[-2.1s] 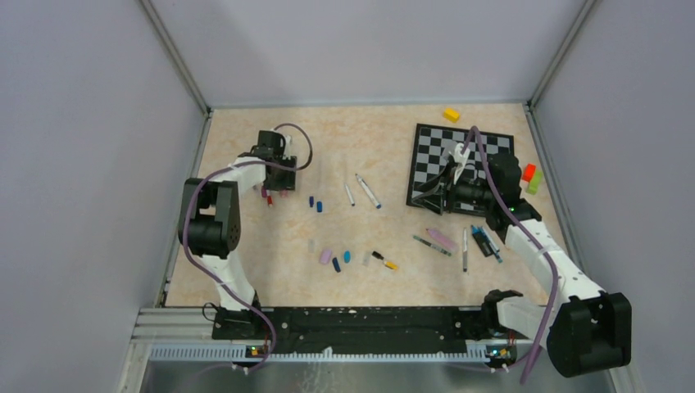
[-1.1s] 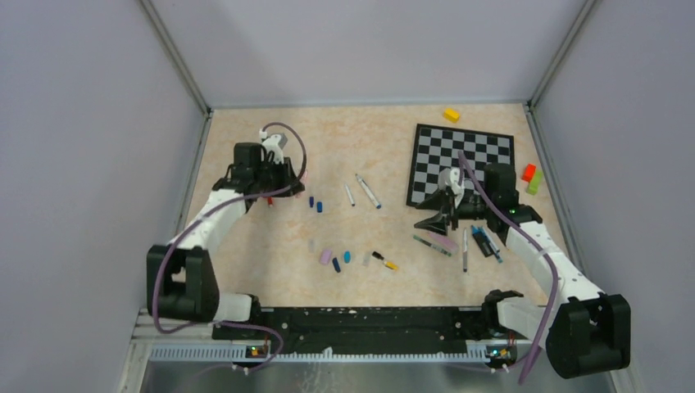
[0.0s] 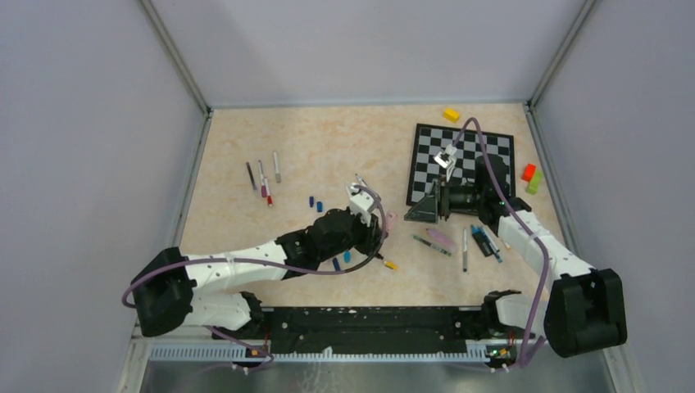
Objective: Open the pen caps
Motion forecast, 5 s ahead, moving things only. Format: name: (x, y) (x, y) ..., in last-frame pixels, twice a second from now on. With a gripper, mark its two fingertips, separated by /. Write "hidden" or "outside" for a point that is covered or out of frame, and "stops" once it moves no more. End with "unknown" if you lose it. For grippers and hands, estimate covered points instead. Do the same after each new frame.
pink highlighter: (388, 226) (395, 228) (397, 232) (400, 239) (402, 241) (404, 240) (404, 238) (401, 234) (396, 229) stops
robot's left gripper: (382, 230)/(387, 233) (393, 227)/(398, 231) (390, 225)/(401, 233) (367, 228)/(383, 253) (392, 247)/(402, 268) (404, 255)/(404, 256) (401, 251)/(401, 251) (392, 254)/(392, 254) (382, 241)/(382, 241) (374, 242)/(374, 242) (375, 240)/(375, 240)
robot's right gripper: (404, 216)/(407, 212) (397, 219)/(400, 217) (396, 217)/(396, 216) (401, 230)/(401, 228) (403, 234)/(402, 233) (404, 237)/(403, 236) (409, 232)/(408, 230) (409, 226)/(409, 224) (408, 223)/(408, 222) (409, 237)/(406, 229) (411, 225)/(411, 225)

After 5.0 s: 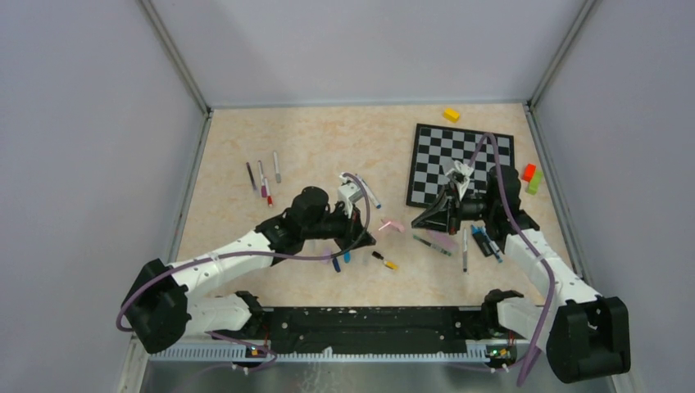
pink highlighter: (392, 226) (393, 229) (395, 228) (396, 231) (396, 238) (399, 245) (399, 248) (398, 242) (394, 220) (395, 214) (391, 196)
robot's left gripper: (375, 240)/(375, 240) (378, 243)/(378, 243) (381, 242)/(381, 242) (381, 243)/(381, 243) (377, 252)/(377, 252) (381, 256)/(381, 256) (384, 256)/(384, 256) (376, 239)/(384, 255) (325, 221)/(349, 235) (312, 224)/(338, 232) (301, 222)/(329, 226)
robot's right gripper: (411, 223)/(411, 223) (401, 231)/(401, 231) (398, 236)/(398, 236) (399, 238)/(399, 237) (409, 242)/(408, 226) (402, 257)/(396, 236) (396, 254)/(395, 247) (396, 251)/(395, 249) (401, 219)/(402, 218) (398, 218)/(399, 217) (389, 196)/(391, 195)

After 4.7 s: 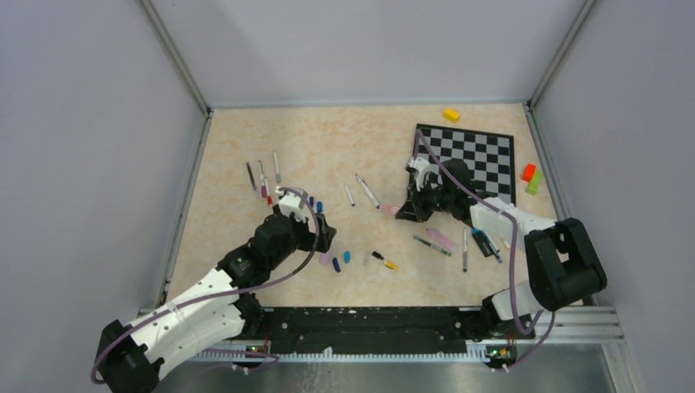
pink highlighter: (396, 211) (388, 186) (379, 167) (368, 151) (362, 152) (368, 165) (374, 178) (376, 184) stops
robot's left gripper: (307, 223)/(334, 229) (298, 221)/(326, 224) (290, 216)/(318, 216) (285, 215)/(313, 213) (281, 214)/(308, 211) (283, 214)/(310, 212) (284, 217)/(310, 214) (284, 218)/(310, 216) (287, 220)/(312, 218) (287, 210)/(313, 208) (277, 194)/(306, 193)
robot's right gripper: (396, 215)/(397, 213) (386, 189)/(387, 189) (376, 172)/(378, 172) (364, 156)/(365, 156) (358, 157)/(360, 157) (371, 176)/(372, 176) (376, 187)/(379, 187) (375, 186)/(380, 185) (381, 174)/(388, 171) (402, 192)/(409, 178) (416, 206)/(423, 191)

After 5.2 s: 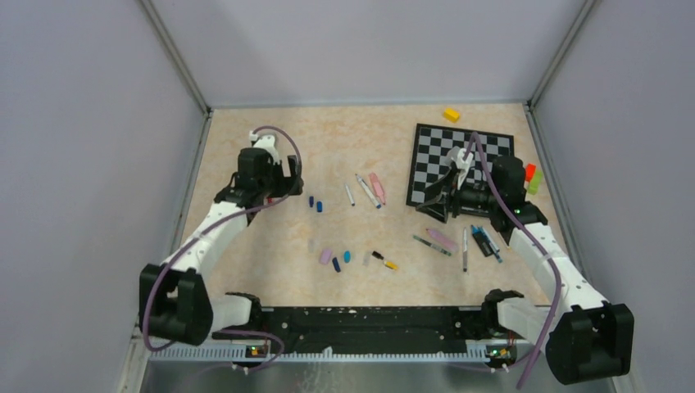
white marker with grey tip: hidden hidden (276, 166) (279, 166) (284, 166) (286, 166) (288, 167) (289, 167) (288, 167) (287, 169) (283, 180)
robot's left gripper: (273, 184)/(301, 182) (270, 170)/(295, 166) (269, 173)/(292, 169) (274, 173)/(284, 171) (283, 172)/(283, 172) (304, 172)/(304, 172) (280, 181)/(302, 176) (284, 168)/(291, 166) (285, 165)/(288, 164) (287, 165)/(287, 165) (283, 172)/(283, 172)
robot's right gripper: (416, 206)/(423, 191) (417, 205)/(424, 190) (417, 205)/(424, 190) (417, 206)/(424, 191) (417, 206)/(424, 191) (417, 219)/(421, 199) (416, 228)/(419, 207) stops

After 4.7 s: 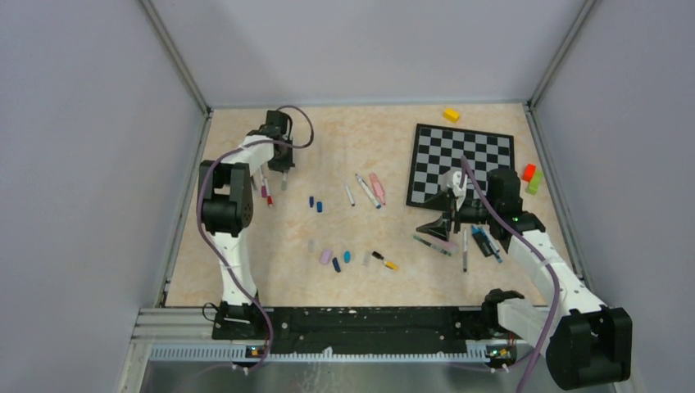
white marker with grey tip: (285, 176) (283, 183) (289, 189) (330, 192) (370, 190) (386, 192) (395, 192) stops
short white pen: (350, 194) (350, 194) (350, 194) (350, 194) (356, 192) (362, 189) stops
robot's left gripper: (285, 171)/(285, 171) (282, 172)/(282, 172) (284, 184)/(284, 184) (297, 185)/(297, 185) (314, 190)/(314, 190) (309, 185)/(311, 184) (288, 200)/(310, 199) (288, 211)/(309, 209) stops
robot's right gripper: (416, 227)/(420, 206) (416, 227)/(420, 207) (416, 228)/(419, 207) (413, 228)/(415, 207) (409, 224)/(412, 205) (410, 223)/(414, 203) (413, 218)/(407, 201) (400, 203)/(394, 189) (396, 195)/(392, 185) (395, 195)/(392, 189) (393, 193)/(392, 192)

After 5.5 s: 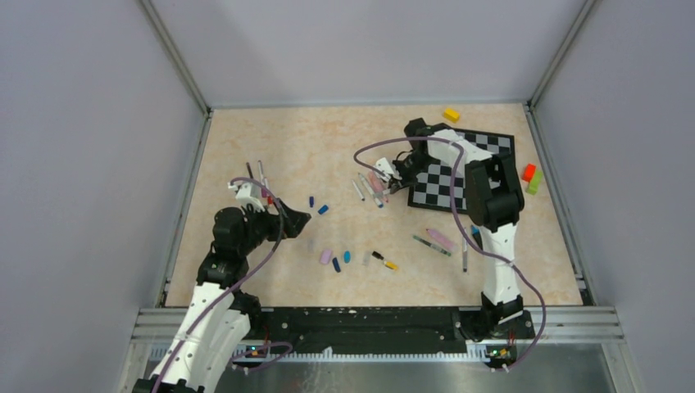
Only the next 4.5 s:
white marker with grey tip: (390, 182) (394, 187) (409, 204) (404, 214) (400, 223) (398, 222) (388, 213) (387, 222) (396, 229) (405, 223)
robot's left gripper: (287, 217)/(309, 214) (308, 216)/(321, 217) (335, 222)/(345, 227) (364, 211)/(377, 214) (385, 204)/(393, 206) (391, 203)/(391, 203) (371, 189)/(371, 189) (321, 141)/(321, 141) (310, 145)/(310, 145) (312, 202)/(313, 202)
robot's right gripper: (389, 192)/(388, 191) (387, 203)/(387, 201) (406, 207)/(407, 206) (397, 217)/(397, 216) (394, 221)/(394, 220) (393, 222)/(393, 221) (382, 208)/(382, 207) (384, 228)/(384, 227) (395, 226)/(395, 225) (401, 222)/(402, 221)

